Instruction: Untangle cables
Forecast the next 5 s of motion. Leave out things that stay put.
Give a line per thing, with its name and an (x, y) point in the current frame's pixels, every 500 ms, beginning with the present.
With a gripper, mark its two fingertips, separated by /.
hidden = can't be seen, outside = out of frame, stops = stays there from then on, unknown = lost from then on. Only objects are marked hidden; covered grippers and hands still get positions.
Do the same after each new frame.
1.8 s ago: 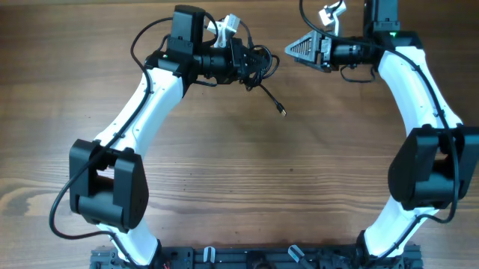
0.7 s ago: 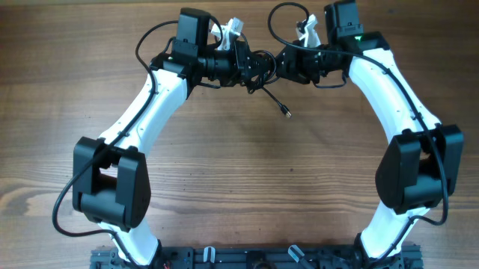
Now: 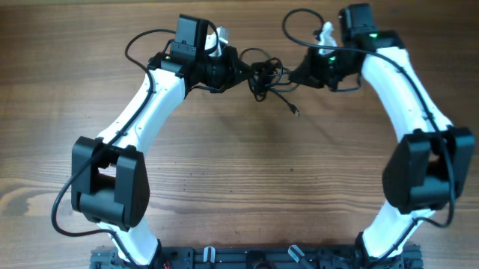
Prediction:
tangled black cables: (265, 77) (263, 69) (239, 82) (223, 89) (272, 64) (274, 64) (273, 65) (266, 69) (256, 90) (285, 88) (296, 90)
robot's left gripper: (250, 73)/(250, 72) (237, 73)/(237, 73) (217, 77)/(217, 77) (219, 72)/(219, 72) (257, 46)/(257, 46) (259, 34)/(259, 34) (262, 36)/(262, 35) (260, 35)/(260, 34) (224, 71)/(224, 71) (214, 104)/(217, 101) (224, 105)/(243, 93)
robot's right gripper: (294, 78)/(295, 79) (323, 61)/(324, 61) (440, 44)/(440, 44) (405, 50)/(406, 51) (343, 55)/(355, 59) (305, 58)/(317, 60) (288, 44)/(300, 49) (289, 66)/(289, 66) (287, 86)/(287, 86) (312, 49)/(312, 49) (308, 62)/(308, 62)

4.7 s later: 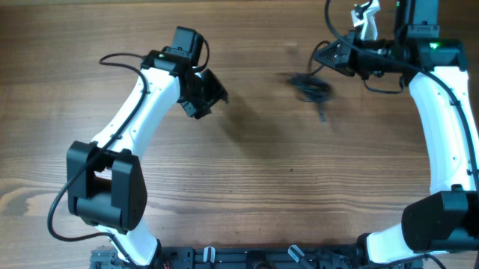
tangled black cables: (312, 87) (286, 91) (292, 98) (295, 101) (300, 104) (305, 107) (306, 108) (298, 115) (285, 112) (281, 98) (277, 89)
robot's left gripper: (212, 110)/(226, 98) (228, 97)/(249, 83) (244, 87)/(264, 74) (276, 92)/(292, 81) (283, 101)/(294, 94) (288, 98)/(289, 97) (284, 98)/(285, 97) (281, 114)/(282, 113) (278, 113)/(280, 113) (272, 79)/(274, 78) (271, 79)/(272, 79)
robot's right gripper: (315, 56)/(315, 56) (302, 64)/(302, 64) (300, 72)/(301, 72) (300, 72)/(301, 72) (300, 72)/(301, 72) (303, 65)/(303, 65) (367, 41)/(367, 41) (401, 69)/(405, 73) (356, 61)/(372, 69) (297, 66)/(314, 71) (292, 66)/(308, 73)

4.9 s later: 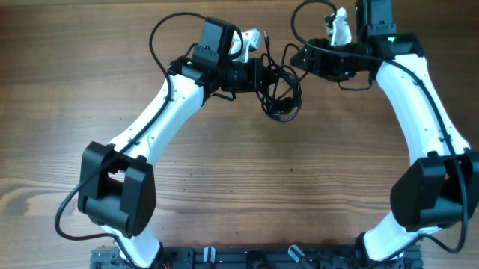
tangled black cables: (280, 90) (270, 87) (266, 87) (266, 86) (269, 87) (271, 88) (272, 89) (273, 92) (275, 90) (277, 83) (277, 81)
robot's left gripper: (272, 79)/(274, 79) (254, 76)/(256, 75) (254, 77)/(255, 77) (251, 78)/(253, 78) (248, 82)/(249, 81) (256, 82)/(257, 81) (257, 82)/(258, 82) (256, 83)/(257, 83) (256, 89)/(257, 88) (256, 79)/(256, 77) (260, 80)/(260, 78)
robot's right gripper: (292, 63)/(308, 70) (293, 68)/(308, 76) (275, 71)/(286, 77) (288, 61)/(288, 61) (357, 24)/(358, 24) (356, 50)/(356, 50) (313, 73)/(313, 73) (313, 65)/(326, 69) (311, 74)/(332, 81) (303, 84)/(319, 86) (290, 73)/(305, 75)

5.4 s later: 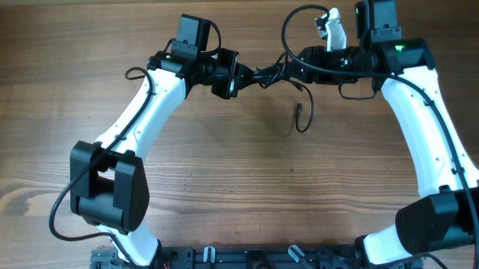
tangled black cables: (277, 81) (277, 81) (274, 81) (268, 85) (254, 101) (255, 103) (265, 80) (266, 65) (262, 63) (256, 63) (250, 81)
robot's left gripper: (259, 79)/(260, 78) (258, 79)/(259, 78) (255, 79)/(256, 78) (245, 85)/(245, 84) (240, 97)/(241, 95) (223, 105)/(223, 103) (249, 80)/(249, 79) (252, 69)/(252, 67) (252, 69)/(252, 67) (250, 68)/(250, 67) (227, 89)/(226, 87)
robot's right gripper: (286, 70)/(300, 71) (282, 71)/(294, 74) (282, 77)/(287, 79) (285, 86)/(285, 86) (311, 79)/(312, 79) (339, 48)/(343, 49) (293, 69)/(311, 72) (274, 61)/(292, 64) (268, 62)/(274, 64) (265, 68)/(265, 69) (278, 73)/(278, 73)

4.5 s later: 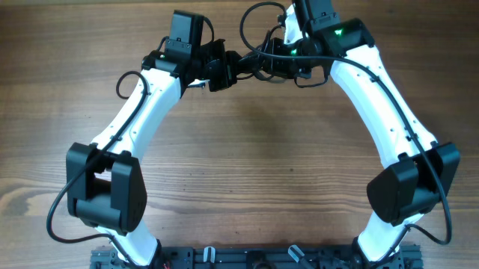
tangled black cables: (255, 64) (250, 82) (272, 79) (264, 84) (255, 88) (239, 80) (224, 71) (222, 70) (223, 72) (227, 71) (235, 73)
robot's left gripper: (250, 68)/(250, 67) (226, 90)/(225, 88) (238, 83)/(238, 82) (224, 89)/(224, 88) (223, 91)/(223, 90) (211, 84)/(211, 83) (209, 78)/(209, 77) (211, 78)/(211, 77) (206, 79)/(206, 77) (205, 79)/(205, 78) (205, 69)/(206, 68)
robot's right gripper: (265, 68)/(265, 69) (281, 73)/(281, 73) (344, 50)/(344, 50) (343, 49)/(351, 53) (298, 65)/(311, 65) (249, 85)/(257, 81) (228, 83)/(238, 74) (234, 88)/(234, 88) (235, 91)/(236, 91) (316, 67)/(317, 67) (338, 71)/(339, 71)

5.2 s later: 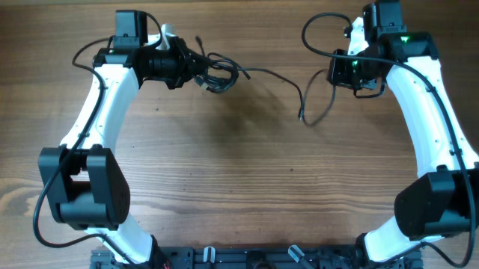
tangled black cables: (233, 76) (229, 101) (242, 105) (244, 102) (245, 100) (245, 103) (241, 105) (239, 104) (242, 131) stops
robot's left gripper: (210, 64)/(210, 63) (222, 65)/(223, 65) (247, 68)/(247, 68) (249, 60)/(250, 60) (249, 61)/(251, 61) (249, 61)/(249, 61) (235, 72)/(236, 72) (235, 71)/(241, 68) (228, 101)/(241, 97) (228, 102)/(235, 100) (232, 103)/(236, 103)
robot's right gripper: (326, 77)/(335, 79) (291, 73)/(309, 69) (269, 77)/(281, 71) (264, 77)/(269, 74) (264, 71)/(264, 71) (265, 71)/(265, 71) (279, 71)/(279, 71) (258, 77)/(269, 75) (267, 72)/(279, 72) stops

